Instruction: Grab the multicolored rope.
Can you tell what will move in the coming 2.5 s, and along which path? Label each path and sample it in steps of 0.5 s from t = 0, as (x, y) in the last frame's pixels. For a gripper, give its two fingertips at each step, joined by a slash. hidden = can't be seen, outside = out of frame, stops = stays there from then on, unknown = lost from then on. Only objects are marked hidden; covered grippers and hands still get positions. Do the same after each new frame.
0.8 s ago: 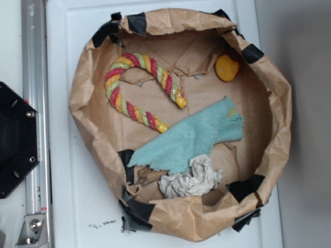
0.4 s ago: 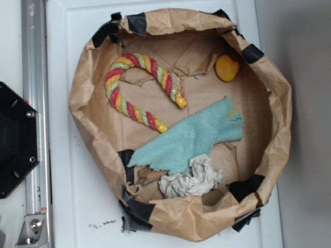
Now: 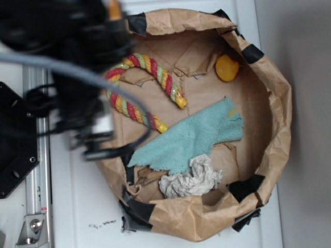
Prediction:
black robot gripper: (85, 78)/(123, 68) (146, 78)/(183, 88) (136, 106)/(173, 119) (135, 113)/(170, 122) (136, 115)/(162, 121) (137, 117)/(153, 120)

